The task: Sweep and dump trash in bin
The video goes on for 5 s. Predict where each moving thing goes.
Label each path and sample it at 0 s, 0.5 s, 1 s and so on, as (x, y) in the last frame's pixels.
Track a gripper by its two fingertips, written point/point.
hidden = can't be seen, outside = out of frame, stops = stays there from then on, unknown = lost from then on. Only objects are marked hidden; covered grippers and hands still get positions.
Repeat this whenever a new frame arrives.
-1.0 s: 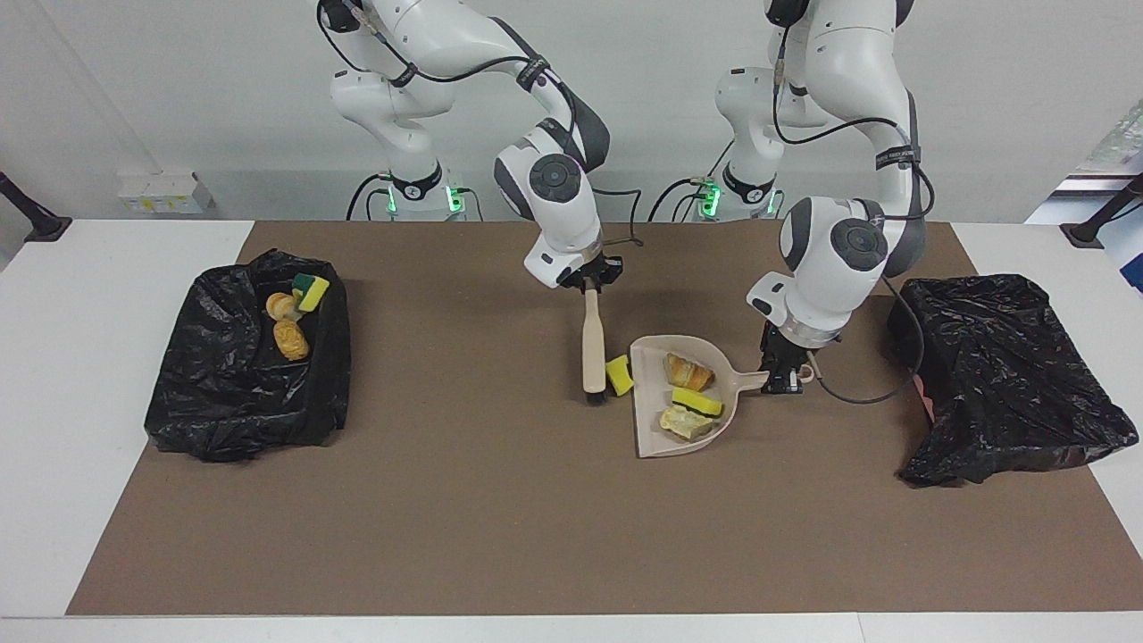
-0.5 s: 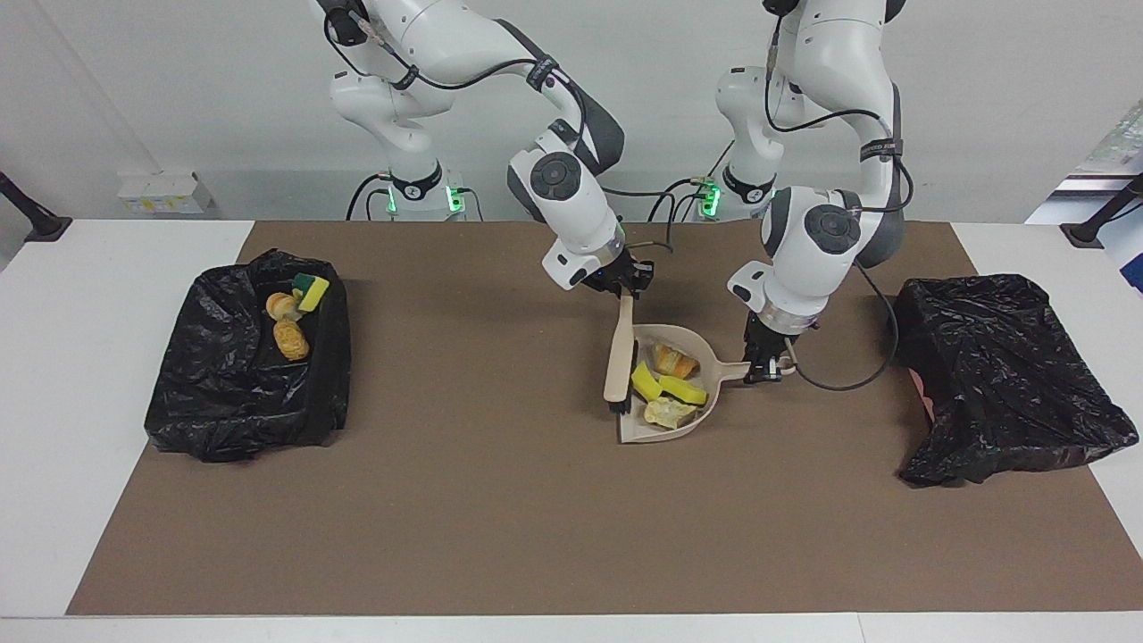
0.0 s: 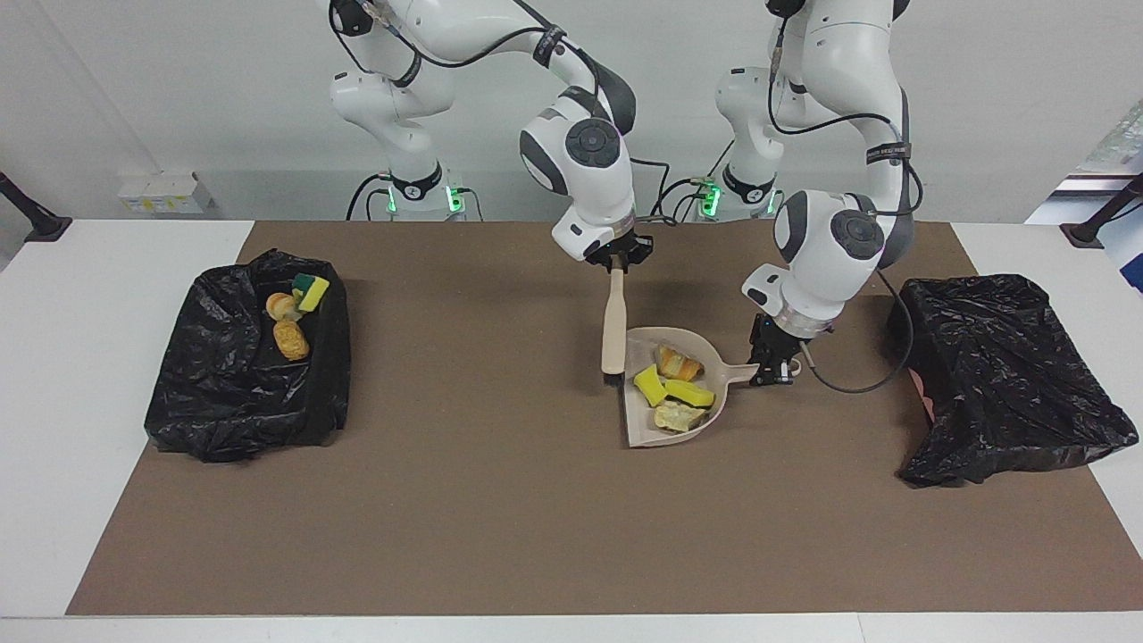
beige hand brush: (614, 321) (597, 284) (595, 265) (593, 254) (588, 252) stops
beige dustpan: (680, 384) (700, 389) (755, 381) (829, 365) (938, 337) (1021, 326) (1073, 328) (1106, 329) (1099, 330) (1052, 340) (956, 359)
short yellow sponge piece: (650, 386) (671, 389) (727, 382) (804, 366) (917, 339) (997, 332) (1005, 360) (1005, 378) (1005, 382) hidden (1005, 382)
long yellow sponge piece: (689, 393) (712, 399) (769, 391) (846, 374) (957, 343) (1041, 329) (1047, 346) (1038, 371) (1034, 380) hidden (1034, 380)
golden crusted bread piece: (679, 364) (700, 369) (755, 360) (828, 343) (933, 315) (1011, 302) (1022, 317) (993, 342) (979, 352) (979, 352) hidden
pale bread chunk: (679, 416) (701, 422) (759, 417) (839, 402) (956, 371) (1042, 358) (1042, 377) (1032, 410) (1029, 422) stops
robot's left gripper: (752, 370)/(756, 384) (771, 376)/(776, 390) (828, 374)/(834, 389) (936, 341)/(944, 357) (1038, 297)/(1050, 312) (1111, 281)/(1124, 295) outside outside outside (1120, 263)/(1139, 277) (1014, 280)/(1034, 291)
robot's right gripper: (611, 270)/(623, 270) (586, 238)/(598, 238) (587, 211)/(598, 210) (584, 216)/(596, 215) (569, 225)/(603, 226) (522, 271)/(568, 277) (471, 260)/(526, 266) (445, 248)/(503, 255) (351, 225)/(412, 236) (307, 202)/(369, 214) (303, 202)/(366, 214)

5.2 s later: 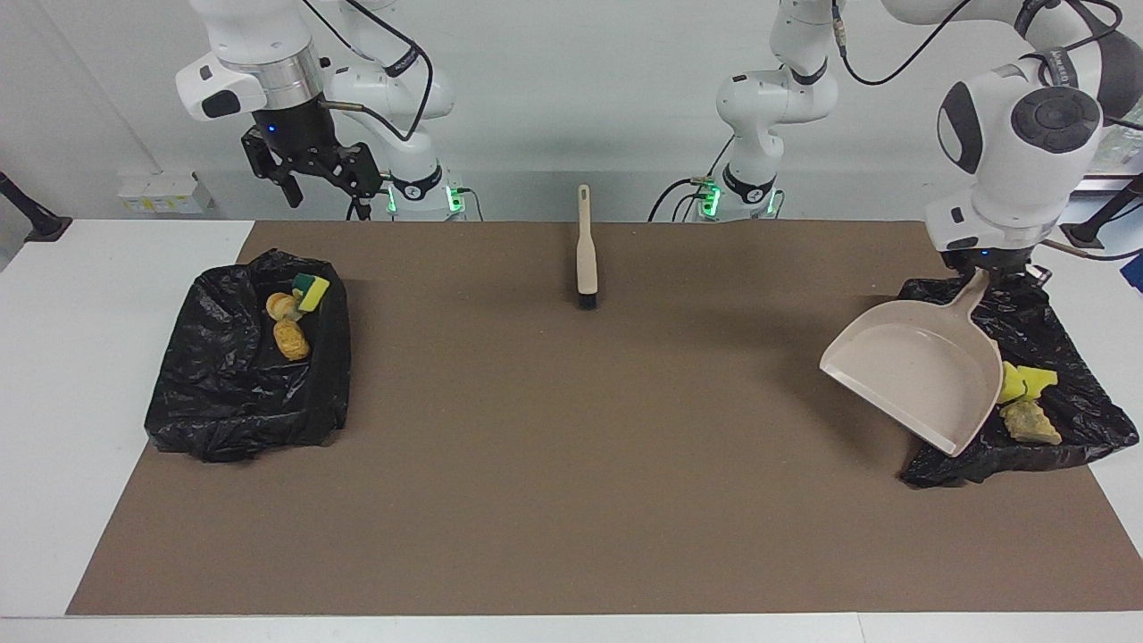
beige dustpan: (918, 366) (850, 376) (750, 387) (664, 393) (589, 416) stops
robot's left gripper: (969, 285)/(989, 294) (845, 298)/(864, 304) (721, 303)/(738, 306) (625, 325)/(642, 326) (579, 348)/(595, 349) (593, 351)/(642, 350) (692, 381)/(743, 381) (795, 361)/(852, 366) (872, 311)/(929, 310) (891, 259)/(947, 257) (894, 225)/(952, 224)

